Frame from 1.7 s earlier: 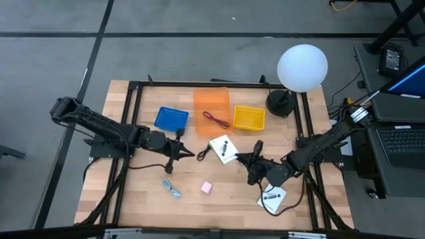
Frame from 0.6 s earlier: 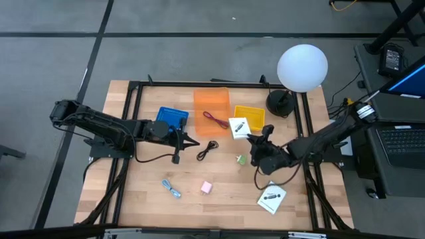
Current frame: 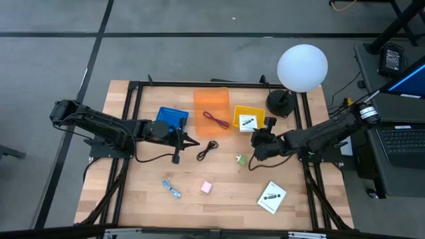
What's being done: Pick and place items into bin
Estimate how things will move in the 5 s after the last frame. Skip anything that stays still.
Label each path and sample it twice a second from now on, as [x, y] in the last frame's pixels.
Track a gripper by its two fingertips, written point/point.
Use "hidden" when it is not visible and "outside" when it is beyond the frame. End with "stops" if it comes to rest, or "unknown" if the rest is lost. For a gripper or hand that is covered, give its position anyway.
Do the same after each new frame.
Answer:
robot's left gripper: [200, 144]/[200, 144] [200, 144]/[200, 144] [200, 144]/[200, 144] [200, 144]/[200, 144] [200, 144]/[200, 144] [196, 139]/[196, 140] [183, 144]/[183, 144] [175, 162]/[175, 162] [177, 172]/[177, 172] [177, 179]/[177, 179] [177, 176]/[177, 177]
robot's right gripper: [254, 131]/[254, 130] [256, 128]/[256, 128] [254, 128]/[255, 126] [253, 127]/[255, 125] [252, 127]/[253, 124] [248, 134]/[248, 134] [244, 148]/[244, 148] [243, 151]/[243, 151] stops

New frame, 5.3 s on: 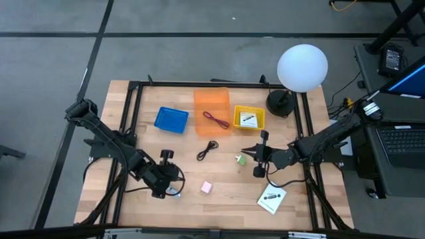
light blue coiled cable: [171, 189] [171, 189] [171, 189] [172, 189] [173, 190] [175, 191] [176, 176] [176, 161] [176, 150] [177, 143] [181, 134]
robot's left gripper: [177, 173]/[176, 178] [172, 180]/[170, 186] [170, 183]/[169, 189] [169, 183]/[168, 187] [171, 185]/[170, 188] [171, 186]/[171, 186] [172, 175]/[172, 175] [173, 159]/[172, 159] [175, 152]/[175, 152] [177, 145]/[177, 145] [179, 133]/[179, 134]

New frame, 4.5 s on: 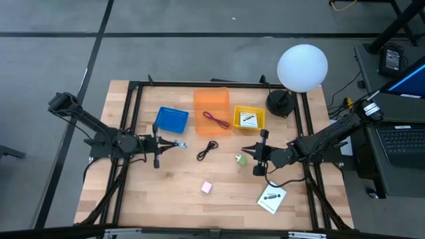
light blue coiled cable: [177, 143] [181, 134] [186, 124] [197, 117] [210, 115] [211, 113] stops
robot's left gripper: [177, 145]/[177, 145] [179, 133]/[179, 134] [181, 123]/[181, 123] [196, 119]/[196, 119] [207, 112]/[207, 112] [207, 114]/[207, 114] [207, 112]/[207, 114] [206, 105]/[206, 109] [195, 116]/[195, 117] [190, 127]/[190, 128] [190, 128]/[190, 128]
robot's right gripper: [242, 149]/[242, 149] [240, 149]/[240, 149] [237, 136]/[237, 136] [236, 125]/[236, 125] [237, 122]/[237, 122] [237, 123]/[237, 123] [238, 124]/[238, 123] [239, 123]/[239, 123] [241, 130]/[241, 129] [242, 144]/[244, 138] [244, 152]/[246, 143]

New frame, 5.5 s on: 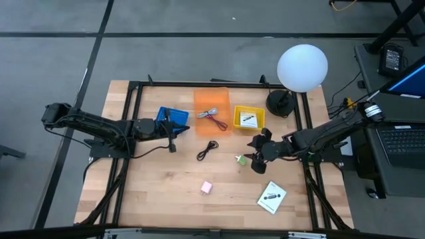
green charger plug: [241, 160] [241, 160] [241, 160] [241, 160] [241, 160] [240, 160] [234, 149] [229, 139] stops
robot's left gripper: [190, 127]/[190, 128] [190, 127]/[190, 128] [189, 126]/[190, 127] [189, 126]/[190, 127] [189, 126]/[190, 127] [190, 126]/[190, 128] [190, 126]/[190, 128] [190, 131]/[191, 132] [192, 133]/[192, 134] [199, 132]/[199, 133] [201, 134]/[201, 137]
robot's right gripper: [245, 155]/[248, 146] [245, 161]/[247, 152] [242, 165]/[245, 157] [242, 166]/[245, 158] [242, 165]/[244, 159] [242, 164]/[244, 160] [236, 154]/[236, 150] [227, 141]/[227, 136] stops

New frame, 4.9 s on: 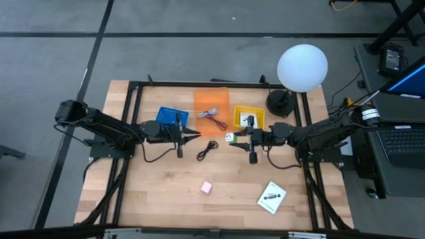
green charger plug: [231, 138] [231, 136] [221, 136] [208, 136] [204, 135] [204, 135] [204, 134] [197, 133] [187, 130] [178, 127] [171, 121]
robot's left gripper: [201, 133]/[201, 135] [201, 131]/[201, 140] [201, 127]/[201, 137] [201, 129]/[201, 139] [201, 129]/[201, 139] [208, 129]/[208, 139] [208, 130]/[208, 140] [205, 130]/[205, 137] [191, 126]/[192, 133] [180, 124]/[181, 130] [173, 116]/[176, 121]
robot's right gripper: [230, 143]/[230, 137] [230, 141]/[230, 135] [220, 140]/[219, 134] [207, 140]/[207, 134] [203, 139]/[203, 133] [204, 139]/[203, 133] [204, 139]/[203, 133] [204, 140]/[203, 131] [206, 140]/[205, 130] [210, 136]/[210, 136] [214, 130]/[214, 130]

